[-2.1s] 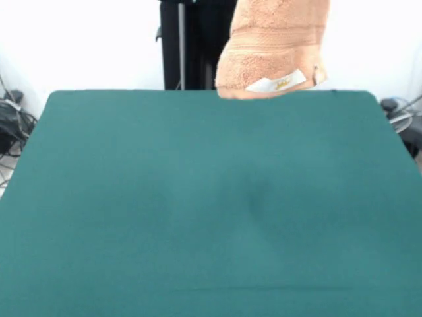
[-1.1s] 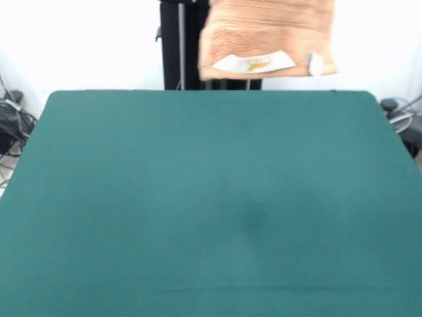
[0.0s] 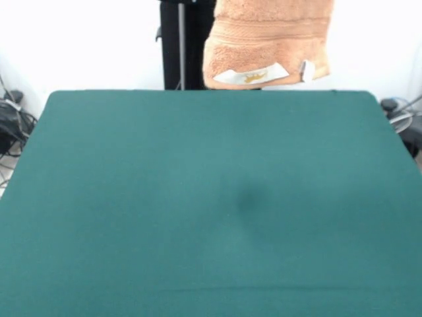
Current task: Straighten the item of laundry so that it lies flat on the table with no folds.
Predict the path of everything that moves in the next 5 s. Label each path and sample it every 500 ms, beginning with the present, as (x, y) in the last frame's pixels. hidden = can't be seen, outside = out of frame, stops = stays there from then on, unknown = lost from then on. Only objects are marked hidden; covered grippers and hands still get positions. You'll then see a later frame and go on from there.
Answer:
peach towel: (270, 28) (264, 36) (260, 43) (259, 54) (259, 64) (266, 76) (271, 87) (271, 98) (252, 103) (219, 89) (194, 74)

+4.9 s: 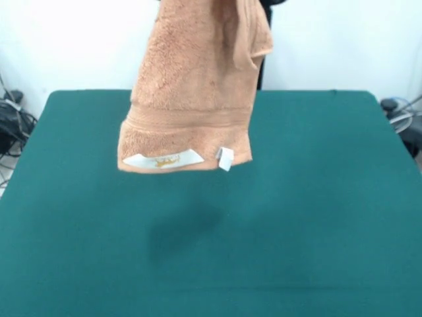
peach towel: (196, 76) (186, 66) (189, 69) (185, 69) (186, 66) (190, 65) (196, 83) (193, 189) stops

